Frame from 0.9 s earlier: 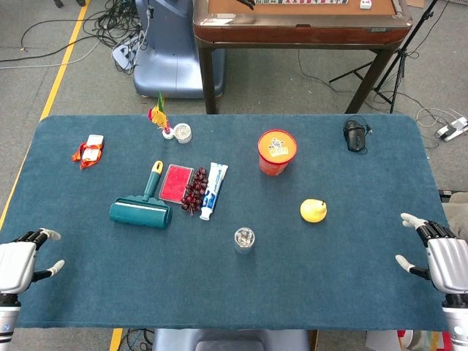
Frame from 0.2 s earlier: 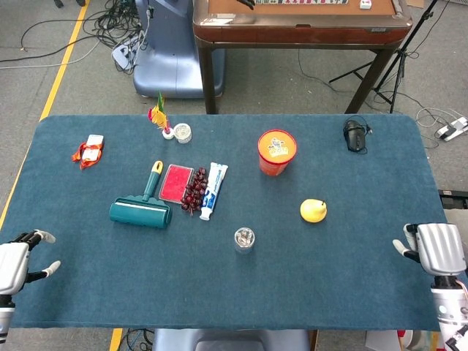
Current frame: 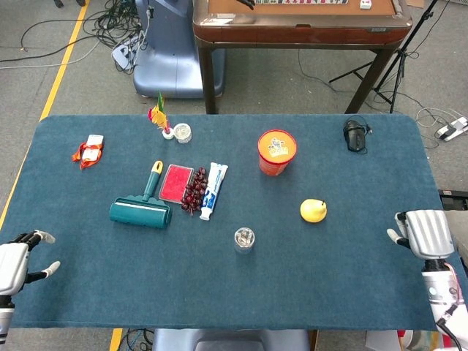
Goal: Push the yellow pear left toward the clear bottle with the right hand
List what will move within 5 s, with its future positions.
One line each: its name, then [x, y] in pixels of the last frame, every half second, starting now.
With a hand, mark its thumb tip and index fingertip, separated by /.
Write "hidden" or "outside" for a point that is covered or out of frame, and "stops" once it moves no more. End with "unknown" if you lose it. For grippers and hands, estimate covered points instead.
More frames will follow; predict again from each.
yellow pear: [313, 211] [313, 211] [313, 211] [313, 211] [312, 210] [303, 206] [298, 204] [297, 204] [296, 203] [285, 201] [276, 199]
left robot hand: [58, 263]/[54, 241] [57, 264]/[51, 243] [55, 265]/[49, 244] [52, 263]/[46, 243] [51, 264]/[45, 243] [50, 264]/[44, 244] [50, 265]/[43, 245] [50, 265]/[45, 246] [49, 265]/[43, 246] stops
right robot hand: [388, 230]/[399, 220] [366, 218]/[373, 208] [344, 214]/[350, 203] [333, 214]/[337, 203] [327, 215]/[330, 204] [315, 213]/[318, 203] [314, 212]/[316, 201] [318, 209]/[320, 199] [311, 206]/[312, 196] [298, 206]/[299, 195] [291, 205]/[292, 195]

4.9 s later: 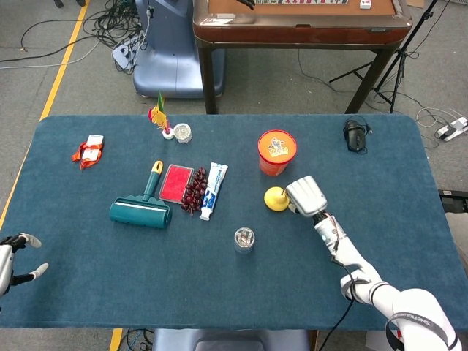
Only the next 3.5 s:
yellow pear: [276, 199] [276, 200] [276, 200] [271, 198] [262, 196] [259, 195] stops
right robot hand: [290, 205]/[290, 195] [298, 202]/[298, 192] [292, 201]/[292, 192] [285, 202]/[285, 193] [272, 204]/[272, 196] [260, 209]/[261, 199] [272, 216]/[270, 204] [322, 222]/[319, 201]

